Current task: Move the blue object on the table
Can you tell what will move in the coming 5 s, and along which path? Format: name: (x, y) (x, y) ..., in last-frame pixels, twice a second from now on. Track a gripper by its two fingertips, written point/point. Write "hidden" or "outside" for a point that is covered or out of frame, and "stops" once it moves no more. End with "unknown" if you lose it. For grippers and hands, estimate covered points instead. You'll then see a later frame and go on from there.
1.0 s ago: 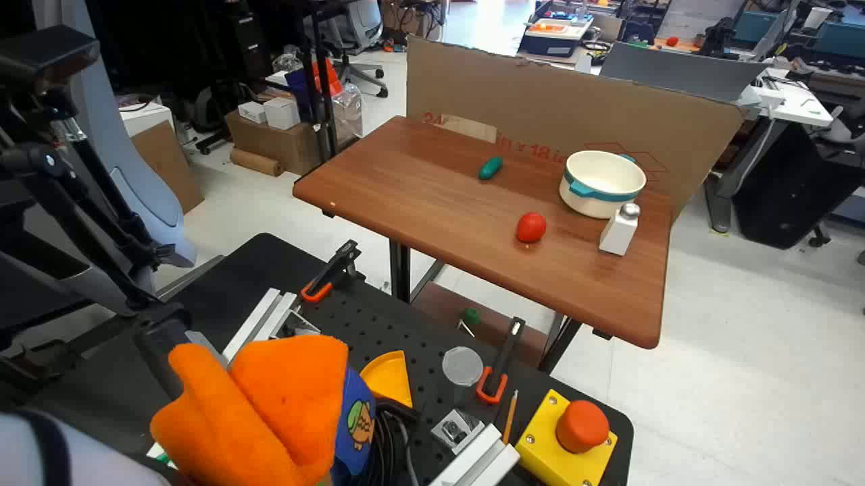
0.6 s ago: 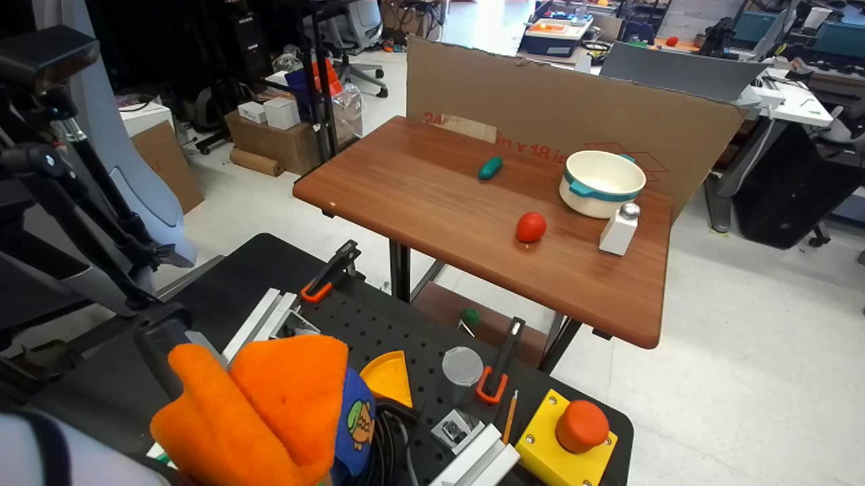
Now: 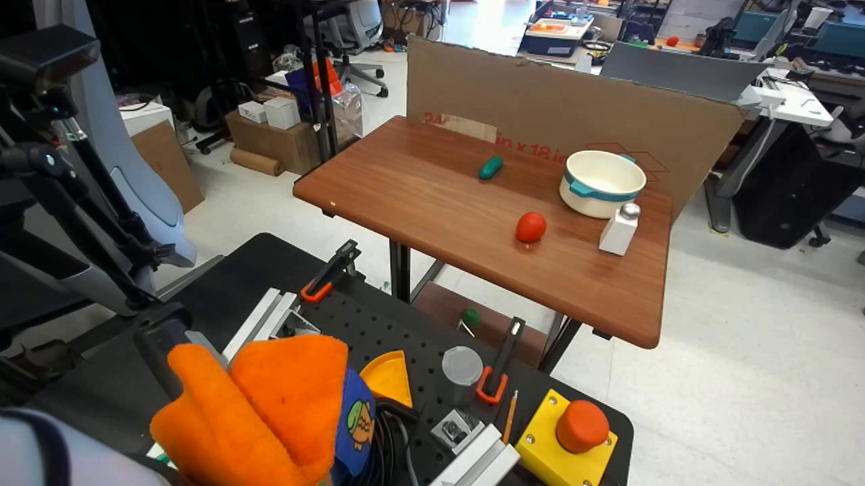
teal toy cucumber: (491, 167) (491, 167) (491, 167) (491, 167) (491, 167) (490, 167) (484, 163) (460, 155) (410, 152) (381, 158) (376, 162)
gripper: outside (486, 60)/(442, 42) (489, 111)/(451, 93) (498, 141)/(462, 122) (520, 165)/(483, 147) (500, 177)/(465, 160) (491, 172)/(471, 163) (473, 165)/(461, 159) (405, 162)/(393, 155) (385, 166)/(372, 159) (388, 177)/(363, 163)

